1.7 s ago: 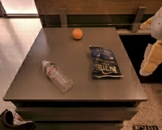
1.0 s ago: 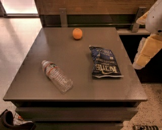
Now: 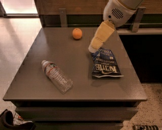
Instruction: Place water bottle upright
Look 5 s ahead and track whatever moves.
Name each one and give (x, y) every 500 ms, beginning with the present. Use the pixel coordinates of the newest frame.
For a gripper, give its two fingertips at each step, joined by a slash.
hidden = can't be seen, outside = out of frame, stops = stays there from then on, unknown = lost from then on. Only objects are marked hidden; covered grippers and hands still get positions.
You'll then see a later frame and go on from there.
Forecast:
clear plastic water bottle: (57, 76) (57, 76) (57, 76) (57, 76) (57, 76) (57, 76) (57, 76) (58, 75) (62, 72) (60, 73) (59, 73)
robot gripper: (92, 51)/(108, 19) (69, 60)/(94, 31) (59, 64)/(88, 37) (55, 66)/(87, 40) (48, 70)/(81, 46) (45, 73)/(79, 51) (43, 76)/(77, 56) (45, 79)/(75, 62) (53, 80)/(71, 68) (53, 79)/(67, 69) (52, 79)/(65, 69)

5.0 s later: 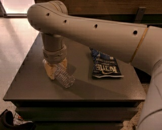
clear plastic water bottle: (59, 73) (57, 69) (52, 61) (49, 53) (51, 50) (53, 49) (52, 51) (49, 55) (43, 57) (38, 57) (39, 55)
robot gripper: (52, 79)/(65, 69) (50, 76)/(63, 66) (45, 68)/(58, 58) (43, 60)/(54, 50) (45, 56)/(52, 47) (46, 55)/(51, 46) (45, 58)/(49, 49) (42, 62)/(45, 53) (35, 64)/(39, 55) (29, 64)/(34, 55) (31, 62)/(36, 53)

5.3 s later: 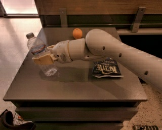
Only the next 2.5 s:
clear plastic water bottle: (42, 54) (47, 55) (51, 56) (51, 56) (50, 55) (37, 63)
robot gripper: (34, 61)/(38, 52) (39, 61)/(44, 52) (44, 61)/(48, 53) (43, 62)/(48, 53) (42, 63)/(48, 52) (40, 69)/(54, 49)

